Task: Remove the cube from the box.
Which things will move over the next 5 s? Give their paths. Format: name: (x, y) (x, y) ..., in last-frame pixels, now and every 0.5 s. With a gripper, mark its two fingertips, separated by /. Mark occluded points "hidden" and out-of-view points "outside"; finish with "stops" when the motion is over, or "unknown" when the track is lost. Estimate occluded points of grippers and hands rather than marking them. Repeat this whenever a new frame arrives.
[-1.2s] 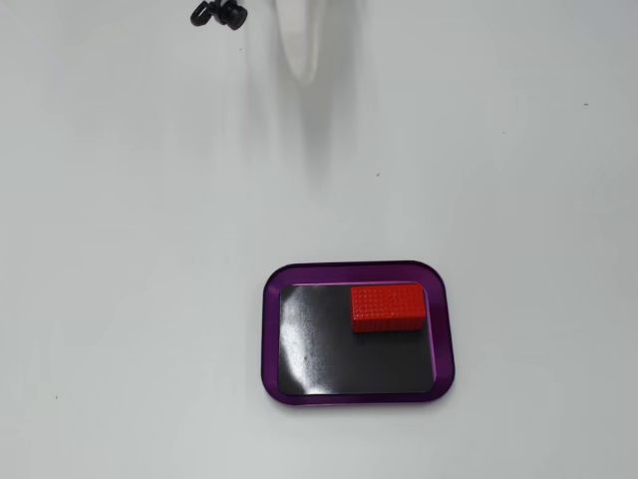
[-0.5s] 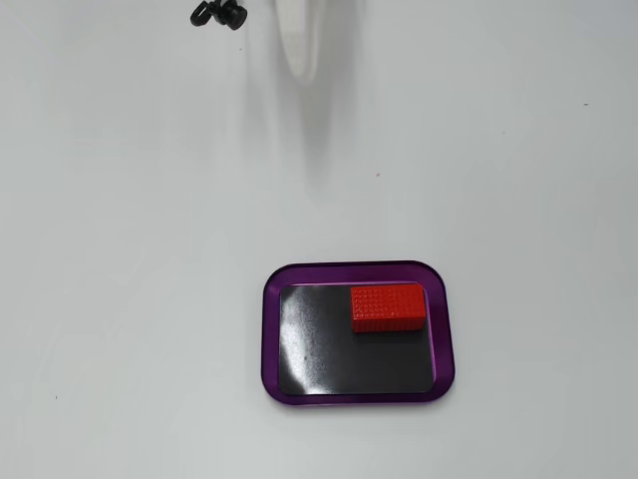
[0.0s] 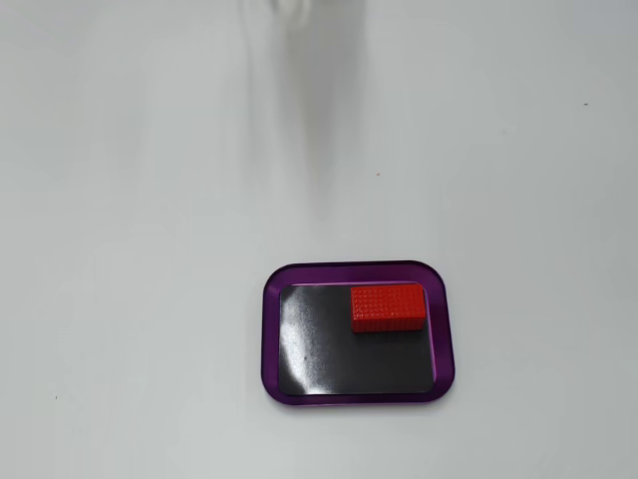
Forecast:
red block: (388, 307) (388, 307) (388, 307) (388, 307) (386, 298) (385, 285) (391, 259) (382, 151) (338, 157) (328, 162) (333, 193)
white robot gripper: (288, 13)/(295, 30) (407, 148)/(399, 130) (452, 272)/(435, 230) (419, 321)/(408, 270) (399, 325)/(394, 282) (396, 309)/(392, 279) (403, 283)/(398, 256) (394, 171)/(390, 153) (344, 174)/(344, 159) (334, 179)/(334, 164) (335, 182)/(334, 166)

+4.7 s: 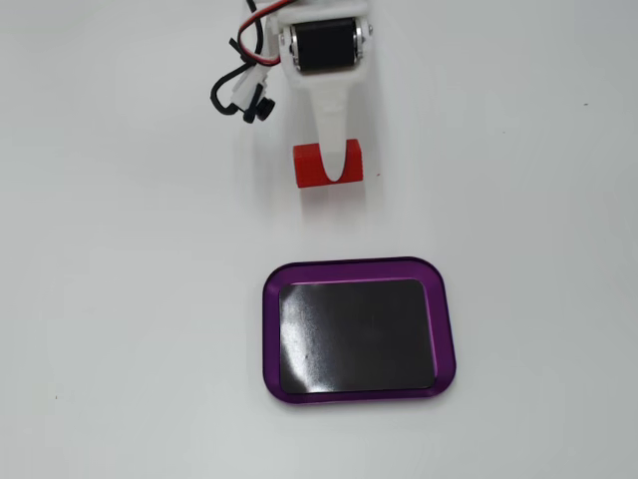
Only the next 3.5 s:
red block: (328, 164) (336, 213) (343, 242) stops
white robot gripper: (334, 181)/(334, 166) (335, 184)/(334, 166) (335, 150)/(334, 140) (321, 108)/(323, 113) (300, 76)/(306, 91) (269, 82)/(279, 90) stops

